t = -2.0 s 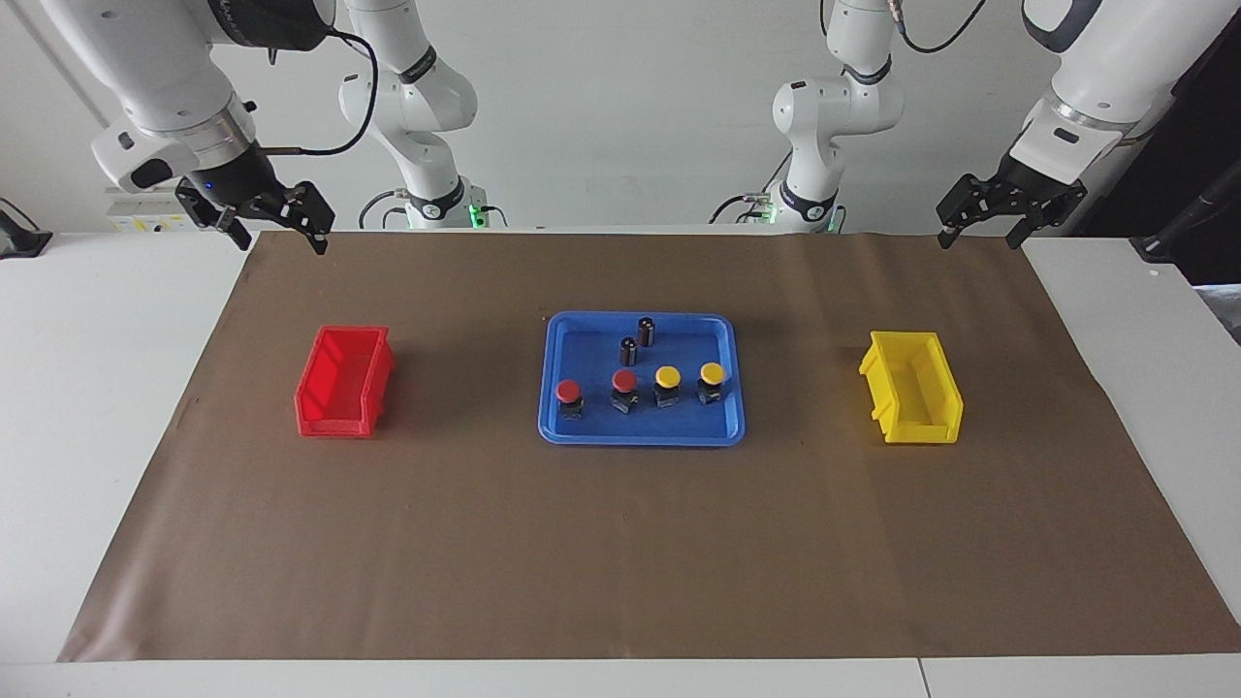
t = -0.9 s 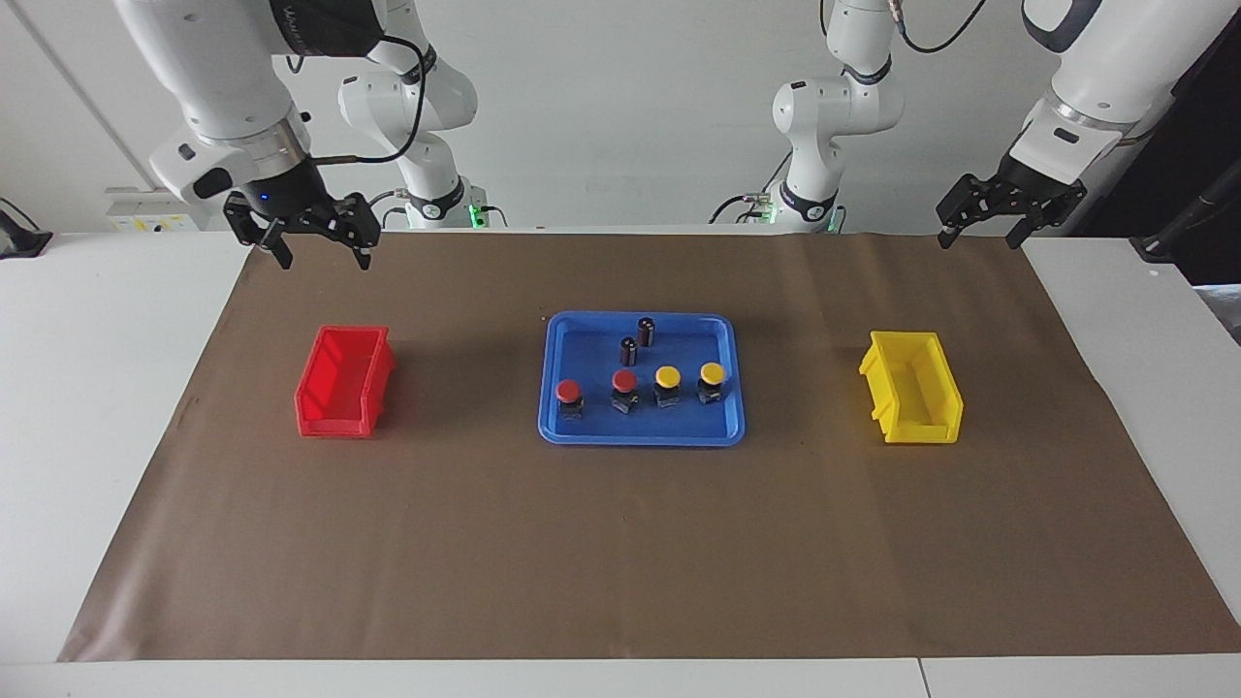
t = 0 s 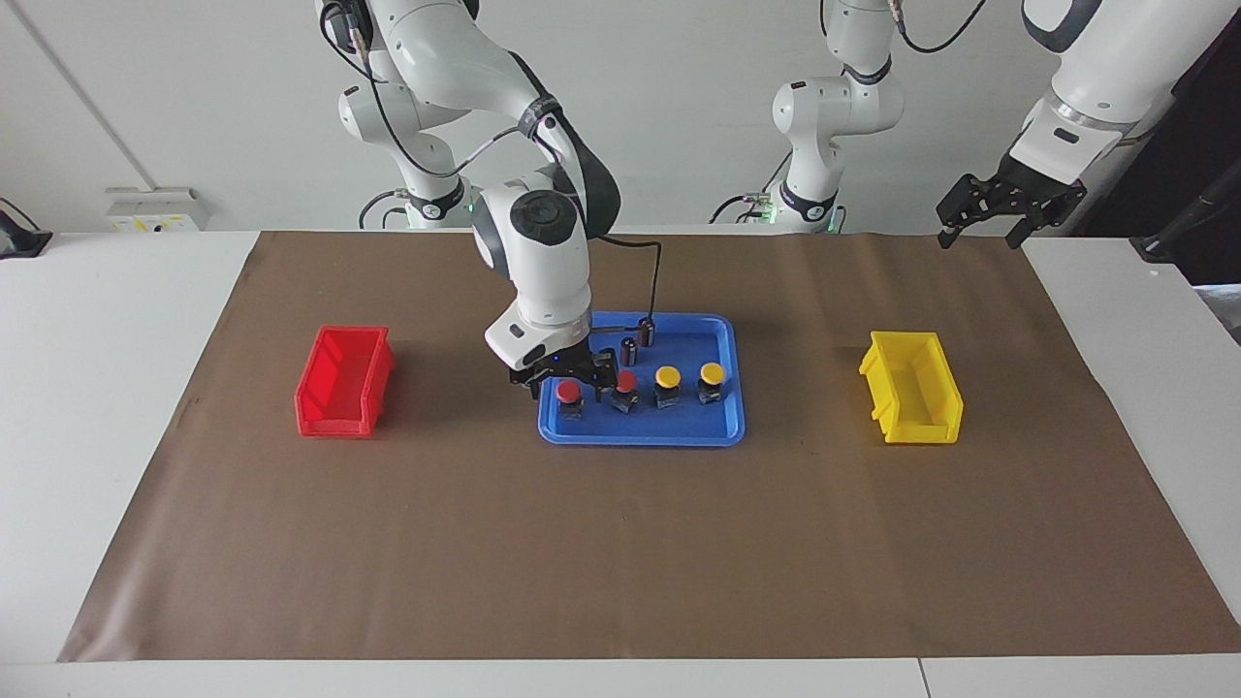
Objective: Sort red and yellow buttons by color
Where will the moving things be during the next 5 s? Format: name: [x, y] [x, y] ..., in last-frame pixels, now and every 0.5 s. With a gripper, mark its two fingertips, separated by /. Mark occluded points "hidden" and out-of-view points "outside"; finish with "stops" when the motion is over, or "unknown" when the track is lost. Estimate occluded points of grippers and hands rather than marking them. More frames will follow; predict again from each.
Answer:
red push button: [570, 397] [570, 397] [570, 397] [529, 381] [406, 351] [344, 346] [342, 351] [345, 354] stops
yellow push button: [712, 382] [712, 382] [712, 382] [712, 382] [712, 382] [712, 382] [723, 375] [740, 365] [831, 359] [907, 360] [915, 362]
robot's left gripper: [948, 244]/[1011, 243] [935, 240]/[999, 241] [934, 237]/[998, 238] [910, 264]/[971, 260] [767, 351]/[811, 343] [695, 377]/[736, 370] [697, 378]/[736, 371] [710, 374]/[731, 368] [829, 345]/[854, 344] [937, 349]/[962, 349] [914, 357]/[937, 356]
robot's right gripper: [539, 395]/[596, 398] [540, 397]/[591, 399] [549, 398]/[589, 399] [534, 387]/[560, 389] [366, 342]/[394, 341] [323, 345]/[348, 343] [334, 349]/[358, 347] [334, 353]/[357, 351] [324, 352]/[363, 349] [340, 335]/[394, 329] [550, 376]/[606, 378]

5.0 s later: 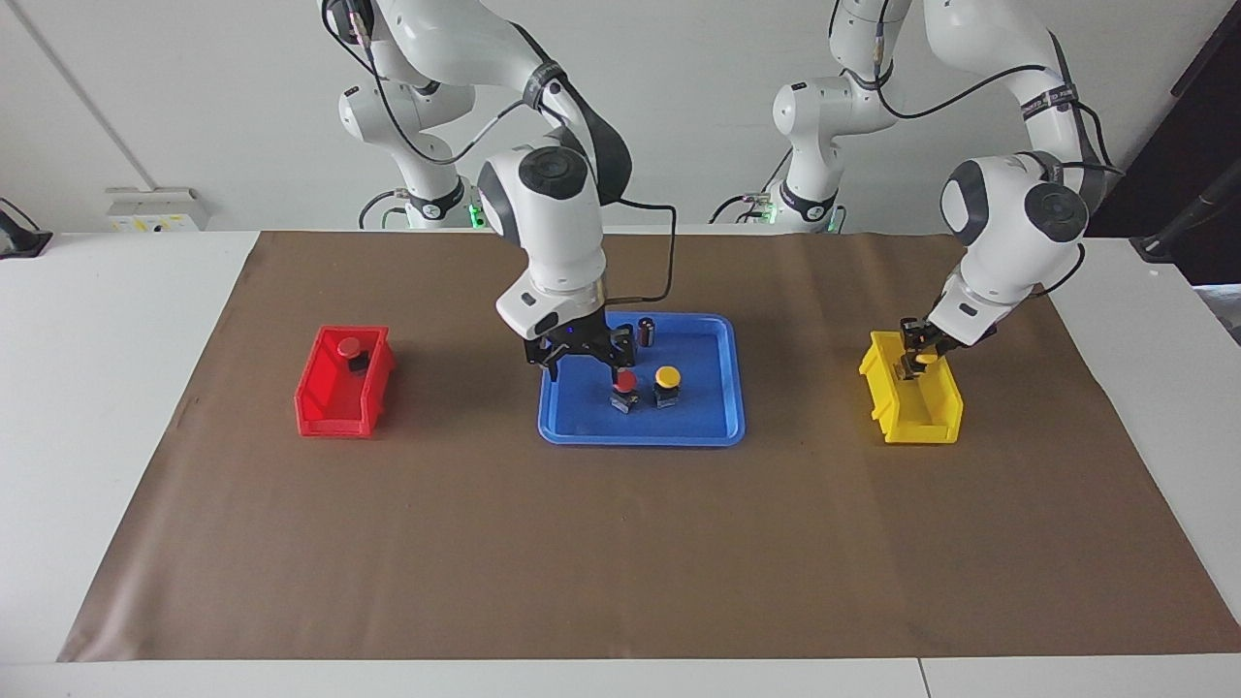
red push button: [624, 390] [624, 390] [624, 390] [624, 390] [586, 386] [477, 373] [372, 367] [340, 378] [334, 385] stops
yellow push button: [667, 386] [667, 386] [667, 386] [667, 386] [667, 386] [667, 386] [667, 386] [667, 386] [685, 383] [836, 380] [922, 387]
robot's left gripper: [913, 357]/[936, 356] [900, 361]/[926, 360] [924, 343]/[967, 341] [974, 246]/[1042, 243] [938, 275]/[1005, 272] [716, 371]/[770, 362] [656, 378]/[704, 371] [644, 384]/[685, 376] [661, 385]/[683, 379] [830, 366]/[855, 363] [941, 376]/[965, 376]
robot's right gripper: [557, 378]/[613, 381] [596, 396]/[646, 398] [601, 393]/[648, 394] [602, 387]/[638, 388] [594, 386]/[618, 387] [436, 363]/[463, 363] [326, 369]/[354, 367] [306, 378]/[333, 375] [318, 387]/[343, 384] [324, 389]/[355, 385] [267, 346]/[332, 339]

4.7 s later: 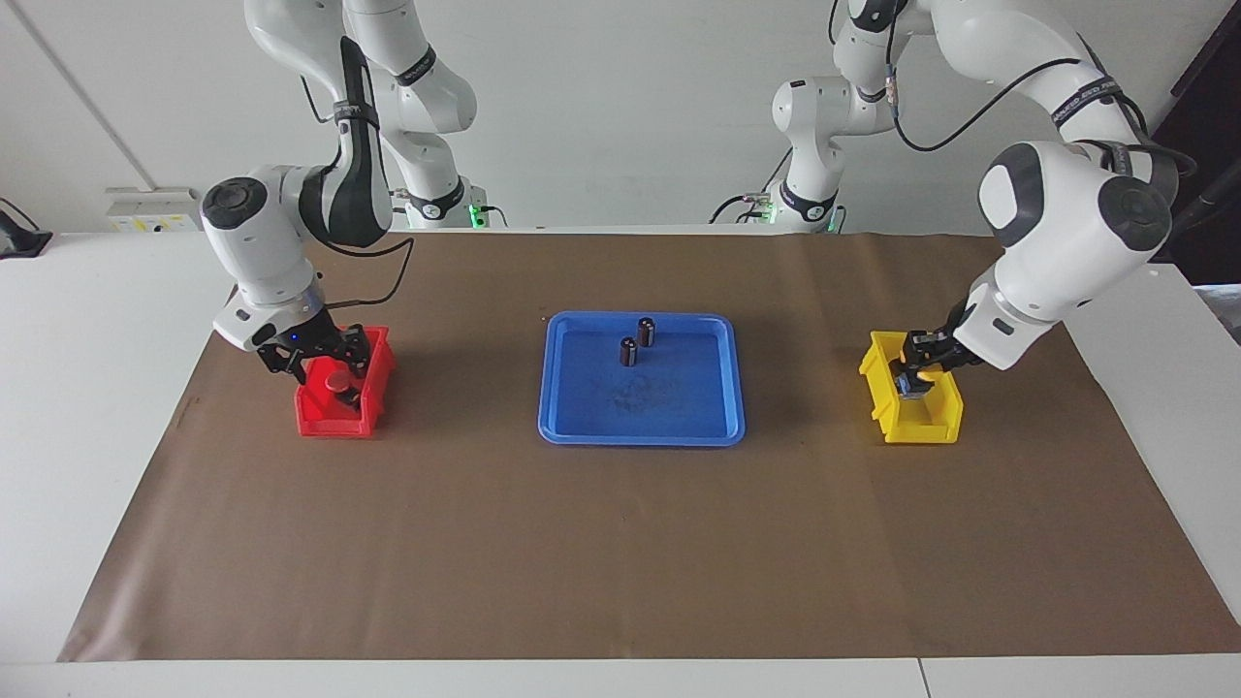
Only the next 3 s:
robot's left gripper: [906, 372]/[931, 371] [929, 384]/[953, 384] [919, 390]/[942, 391] [912, 394]/[936, 394] [914, 384]/[949, 385] [950, 337]/[1012, 342] [951, 267]/[1020, 275]
robot's right gripper: [308, 382]/[356, 377] [253, 305]/[323, 302] [219, 249]/[293, 250] [199, 247]/[272, 250] [205, 248]/[278, 250] stops

